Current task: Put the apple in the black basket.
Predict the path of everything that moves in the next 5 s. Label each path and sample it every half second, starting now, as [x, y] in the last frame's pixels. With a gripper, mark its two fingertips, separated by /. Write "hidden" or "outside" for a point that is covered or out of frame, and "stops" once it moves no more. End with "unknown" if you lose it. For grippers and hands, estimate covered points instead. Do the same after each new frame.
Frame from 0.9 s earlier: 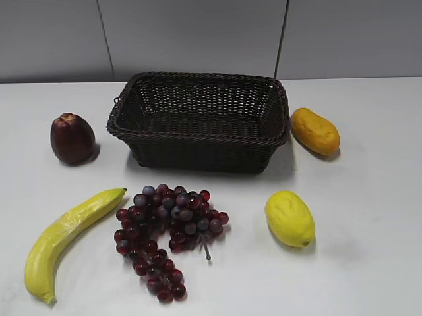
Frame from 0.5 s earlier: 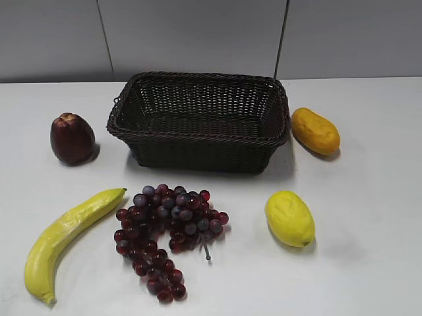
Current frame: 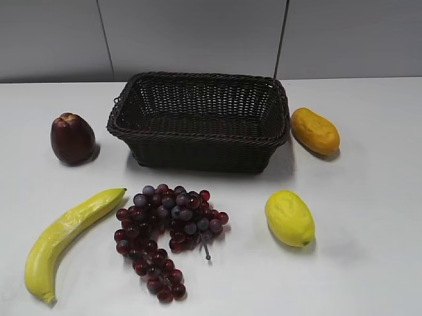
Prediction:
dark red apple: [73, 138] [73, 138] [73, 138] [73, 138] [73, 138] [73, 138] [73, 138] [69, 131] [70, 75] [117, 68] [186, 88]
robot's left gripper: outside outside outside outside/[23, 74] [39, 83]/[71, 95] [57, 114]/[86, 125] [63, 129]/[89, 139] [60, 126]/[86, 136] [41, 54]/[71, 67] [128, 23]/[155, 42] [187, 66]/[209, 85]

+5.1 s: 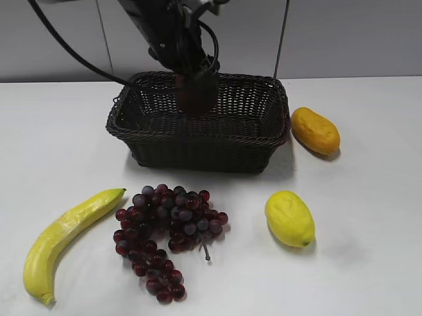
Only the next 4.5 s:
dark red apple: [196, 92] [204, 117] stops
robot's left gripper: [189, 75]/[210, 94] [199, 104]/[218, 122] [195, 102]/[221, 122] [150, 19]/[185, 31] [57, 34]/[93, 39] outside/[28, 71] outside outside outside outside

